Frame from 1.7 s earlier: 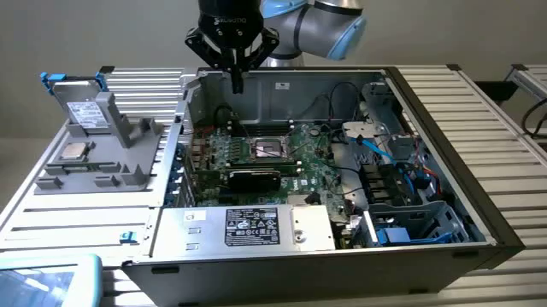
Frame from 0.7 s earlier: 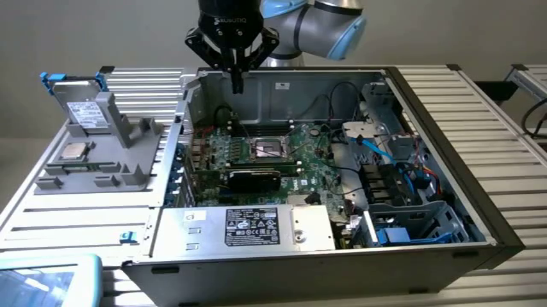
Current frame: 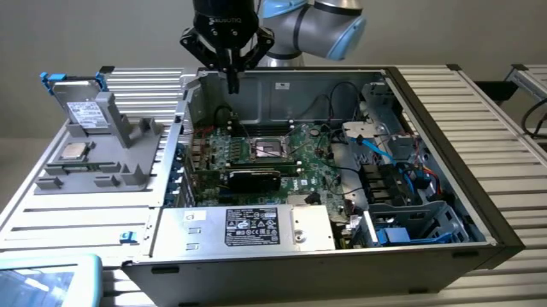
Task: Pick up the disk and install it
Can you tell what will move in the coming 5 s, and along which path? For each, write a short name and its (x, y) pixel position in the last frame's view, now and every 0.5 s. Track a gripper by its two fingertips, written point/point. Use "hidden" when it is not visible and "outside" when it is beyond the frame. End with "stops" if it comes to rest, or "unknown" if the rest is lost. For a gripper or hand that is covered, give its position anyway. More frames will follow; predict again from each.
gripper: (233, 91)/(233, 91) (220, 91)/(219, 91) (205, 91)/(205, 91) (191, 92)/(191, 92) (178, 91)/(178, 91) (172, 90)/(172, 90) (164, 88)/(164, 88) (151, 86)/(151, 86) (137, 86)/(137, 86) (124, 85)/(124, 85) (111, 84)/(111, 84)

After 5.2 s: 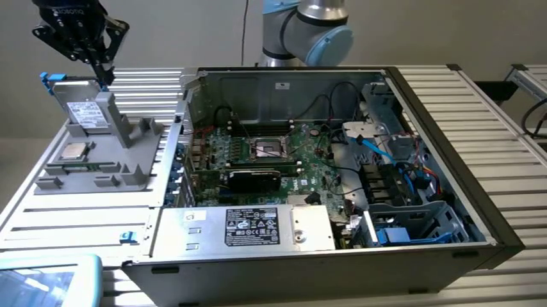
gripper: (106, 83)/(106, 83) (102, 78)/(101, 78) (97, 75)/(97, 75) (92, 71)/(92, 71) (88, 68)/(88, 68) (83, 65)/(83, 65) (76, 62)/(76, 62) (67, 60)/(66, 60) (60, 59)/(60, 59) (56, 56)/(56, 56) (54, 53)/(53, 53)

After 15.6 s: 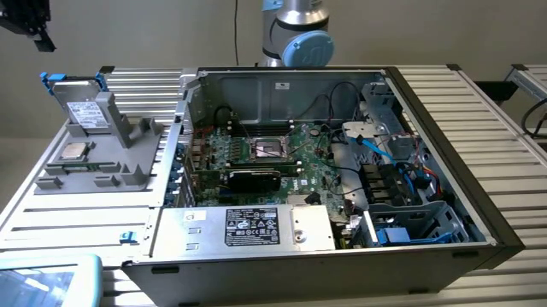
gripper: (50, 52)/(50, 52) (50, 52)/(50, 53) (50, 52)/(50, 53) (50, 52)/(50, 53) (50, 52)/(50, 53) (49, 53)/(49, 53) (49, 53)/(49, 53) (50, 52)/(48, 54) (52, 49)/(45, 57) (53, 49)/(42, 60) (55, 52)/(44, 63)

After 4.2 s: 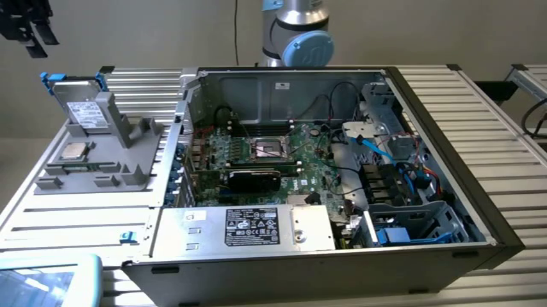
gripper: (53, 48)/(44, 59) (54, 50)/(42, 61) (56, 54)/(45, 65) (58, 59)/(47, 70) (60, 63)/(50, 75) (61, 67)/(51, 80) (64, 71)/(54, 84) (67, 75)/(57, 87) (69, 78)/(60, 90) (72, 81)/(63, 94) (73, 85)/(65, 97)

